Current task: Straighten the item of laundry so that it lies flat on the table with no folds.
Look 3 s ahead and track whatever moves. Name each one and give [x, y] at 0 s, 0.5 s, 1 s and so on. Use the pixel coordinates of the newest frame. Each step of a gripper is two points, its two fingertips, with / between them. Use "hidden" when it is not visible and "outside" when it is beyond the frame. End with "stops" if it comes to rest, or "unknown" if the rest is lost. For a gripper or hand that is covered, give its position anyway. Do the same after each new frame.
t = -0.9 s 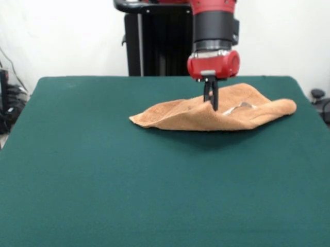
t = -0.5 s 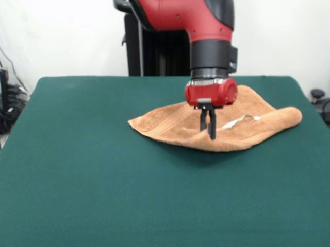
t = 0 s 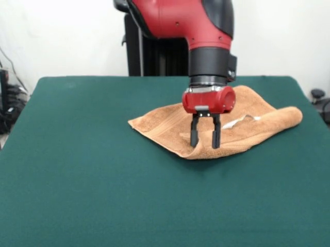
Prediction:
gripper: [213, 148]/[197, 147] [210, 130]/[194, 129] [209, 109]/[193, 109] [218, 107]/[203, 107] [220, 115]/[206, 113] [217, 117]/[206, 112] [219, 122]/[207, 117]

